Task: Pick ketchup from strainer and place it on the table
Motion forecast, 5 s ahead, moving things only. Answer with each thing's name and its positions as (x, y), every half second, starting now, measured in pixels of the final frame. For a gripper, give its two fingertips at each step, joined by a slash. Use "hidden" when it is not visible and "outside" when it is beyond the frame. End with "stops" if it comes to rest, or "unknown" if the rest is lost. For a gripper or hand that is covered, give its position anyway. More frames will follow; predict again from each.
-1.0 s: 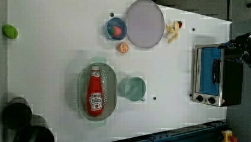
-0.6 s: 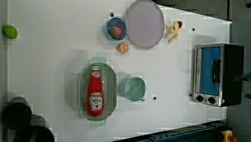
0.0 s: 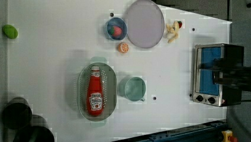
red ketchup bottle: (95, 93) (95, 93) (95, 93) (95, 93) (95, 93) (94, 94) (93, 97) (106, 94) (124, 88) (155, 76) (187, 63)
black robot gripper: (200, 66)/(215, 80) (131, 90)/(144, 91) (103, 95)/(116, 98) (92, 97)/(106, 97) (89, 94)/(103, 95) (86, 95)/(101, 96) (85, 97)/(101, 98) (96, 94)/(114, 94) (114, 88)/(132, 88) (146, 75)/(163, 75) (178, 62)/(194, 63)

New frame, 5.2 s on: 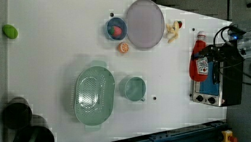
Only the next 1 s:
red ketchup bottle: (199, 58) (179, 66) (158, 74)
black robot gripper: (191, 57)/(207, 58) (175, 64)/(189, 66) (160, 73)/(171, 76)

